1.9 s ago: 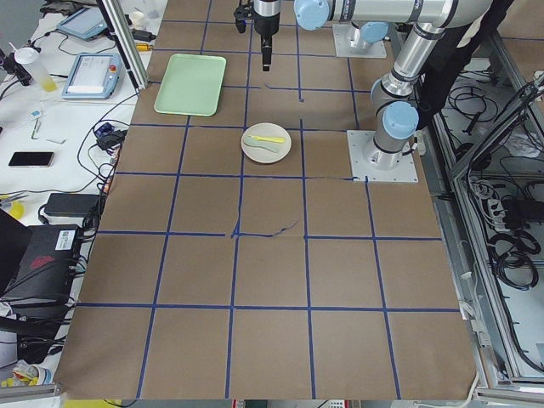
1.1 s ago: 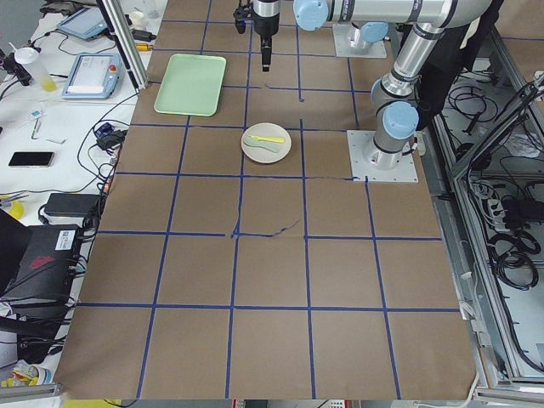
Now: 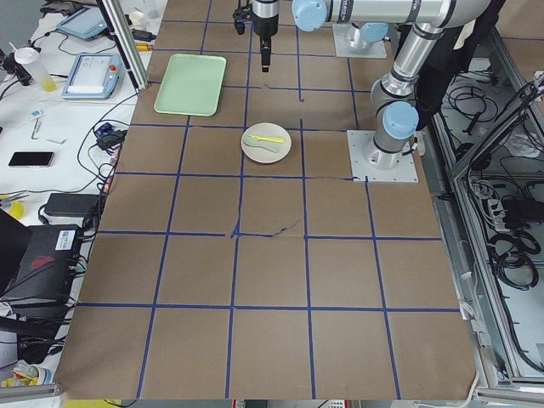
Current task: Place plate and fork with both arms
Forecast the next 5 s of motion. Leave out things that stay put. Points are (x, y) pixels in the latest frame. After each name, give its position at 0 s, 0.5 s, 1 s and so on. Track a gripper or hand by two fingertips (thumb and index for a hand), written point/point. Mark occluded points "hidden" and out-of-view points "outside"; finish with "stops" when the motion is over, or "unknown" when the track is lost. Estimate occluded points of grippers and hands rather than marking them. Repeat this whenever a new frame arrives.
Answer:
cream round plate: (266, 143) (266, 143) (266, 143) (266, 143) (266, 143) (266, 143) (266, 143) (264, 141) (260, 137) (256, 133) (238, 118)
yellow plastic fork: (268, 139) (268, 139) (268, 139) (268, 139) (268, 139) (268, 139) (268, 139) (266, 137) (262, 134) (259, 131) hidden
person's hand: outside outside outside outside (529, 61)/(522, 78) (534, 99)/(529, 116) (540, 141)/(537, 159) (542, 166)/(542, 184) outside outside outside
robot's left gripper: (265, 73)/(264, 55) (265, 73)/(264, 55) (265, 73)/(264, 55) (265, 74)/(264, 56) (265, 97)/(266, 79) (271, 148)/(272, 130) (273, 167)/(274, 152) (270, 167)/(271, 159) (268, 163)/(268, 162) (261, 157)/(261, 156) (246, 138)/(246, 137)

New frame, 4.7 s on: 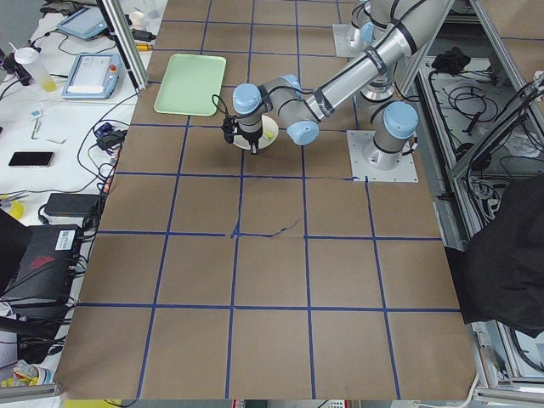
cream round plate: (255, 132) (230, 111) (205, 92) (192, 83) stops
yellow plastic fork: (258, 130) hidden hidden hidden hidden hidden hidden (191, 78) stops
robot's left gripper: (257, 151)/(257, 150) (240, 130)/(240, 130) (216, 109)/(216, 108) (199, 94)/(199, 94) (197, 94)/(197, 93) (199, 94)/(199, 93) (202, 95)/(200, 91) (203, 102)/(198, 84) (220, 99)/(217, 82) (240, 76)/(238, 59) (254, 64)/(252, 46)

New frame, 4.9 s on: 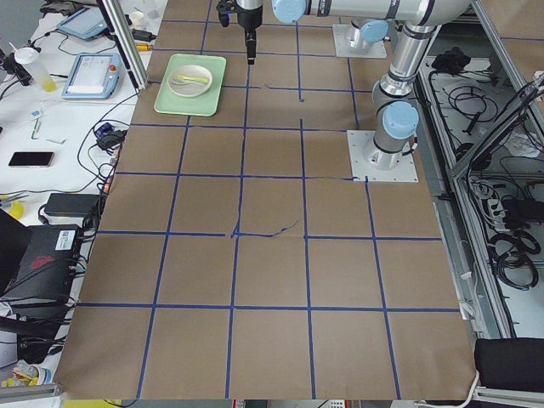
robot's right gripper: outside outside outside outside (240, 13)/(240, 1) (207, 45)/(209, 33) (193, 65)/(197, 53) (192, 73)/(195, 66) (194, 79)/(196, 74) stops

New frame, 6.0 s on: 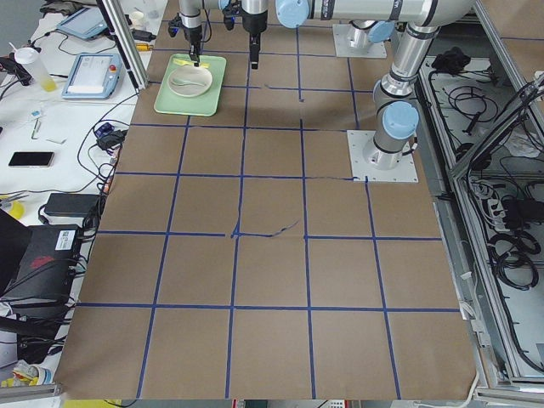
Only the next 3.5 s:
yellow plastic fork: (190, 63) (195, 64) (199, 64) stops
robot's right gripper: (197, 66)/(198, 64) (205, 62)/(205, 59) (208, 65)/(208, 63) (206, 63)/(208, 53) (216, 29)/(218, 17) outside outside outside

